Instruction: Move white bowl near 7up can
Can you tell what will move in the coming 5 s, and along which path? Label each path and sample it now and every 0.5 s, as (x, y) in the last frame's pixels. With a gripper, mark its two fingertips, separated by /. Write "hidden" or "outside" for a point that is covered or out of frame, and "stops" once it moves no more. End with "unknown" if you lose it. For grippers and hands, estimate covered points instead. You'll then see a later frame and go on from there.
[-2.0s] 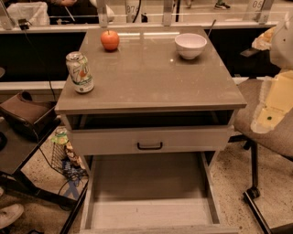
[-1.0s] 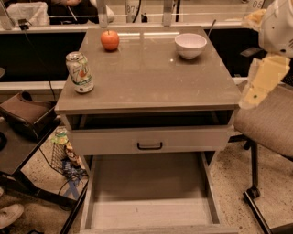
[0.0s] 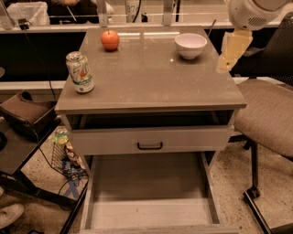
white bowl: (190, 46) (190, 46) (190, 46) (190, 46) (190, 46) (190, 46) (190, 46) (190, 46) (187, 46) (184, 44) (184, 40)
robot gripper: (221, 72)/(225, 0) (216, 69)/(217, 1) (205, 63)/(200, 1) (195, 63)/(187, 6) (193, 64)/(186, 10) (191, 66)/(184, 14) (187, 72)/(179, 26) (190, 73)/(183, 31) (188, 65)/(185, 38) (185, 56)/(186, 44) (185, 53)/(186, 40)

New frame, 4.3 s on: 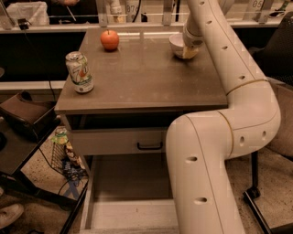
white bowl: (185, 46) (184, 41) (183, 37) (186, 34) (194, 34) (201, 35) (200, 30) (194, 29) (182, 30) (162, 35) (138, 60)
robot gripper: (185, 58)/(186, 45) (185, 54)/(186, 41) (185, 50)/(186, 37) (189, 48)/(190, 34) (199, 49)/(201, 33) (209, 49)/(211, 31) (208, 48)/(212, 27) (202, 47)/(205, 27) (189, 48)/(191, 29) (174, 55)/(173, 37) (154, 79)/(149, 64)

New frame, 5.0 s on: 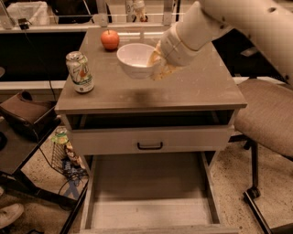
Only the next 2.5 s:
white bowl: (138, 60) (130, 68) (122, 75) (118, 80) stops
robot gripper: (154, 79)/(149, 64) (146, 84)/(141, 71) (138, 89)/(133, 77) (133, 93)/(128, 81) (133, 94)/(127, 83) (140, 100)/(120, 82)

